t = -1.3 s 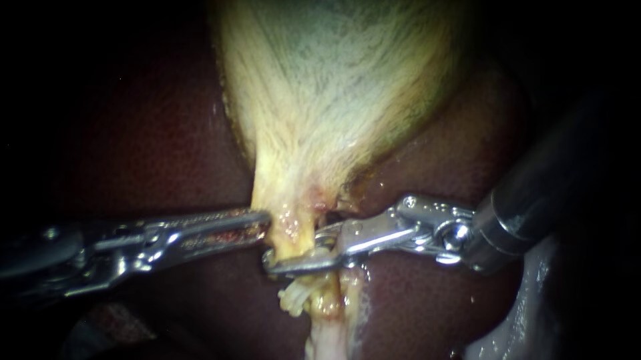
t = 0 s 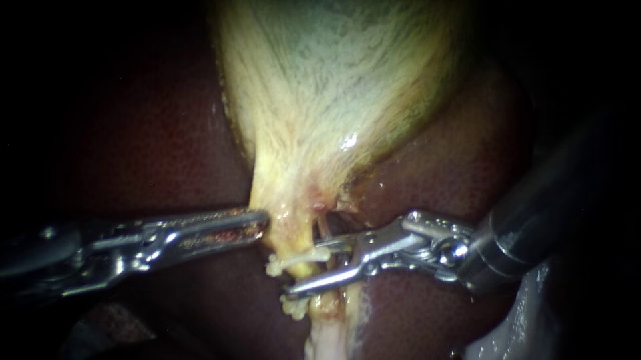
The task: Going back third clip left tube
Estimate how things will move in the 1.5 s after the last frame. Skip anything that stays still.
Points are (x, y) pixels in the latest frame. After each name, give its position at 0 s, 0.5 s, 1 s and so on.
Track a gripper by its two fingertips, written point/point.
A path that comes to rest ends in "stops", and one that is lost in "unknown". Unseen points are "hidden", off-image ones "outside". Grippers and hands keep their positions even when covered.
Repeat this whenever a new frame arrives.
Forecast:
white surgical clip: (297, 260) (296, 258) (297, 256) (309, 251)
yellowish gallbladder duct: (299, 263) (299, 261) (301, 259) (311, 257)
left gripper: (268, 214)/(265, 227) (267, 213)/(264, 226) (270, 211)/(267, 224) (289, 207)/(286, 219)
right gripper: (280, 247)/(285, 293) (339, 220)/(344, 273) (386, 198)/(391, 257) (386, 196)/(390, 257)

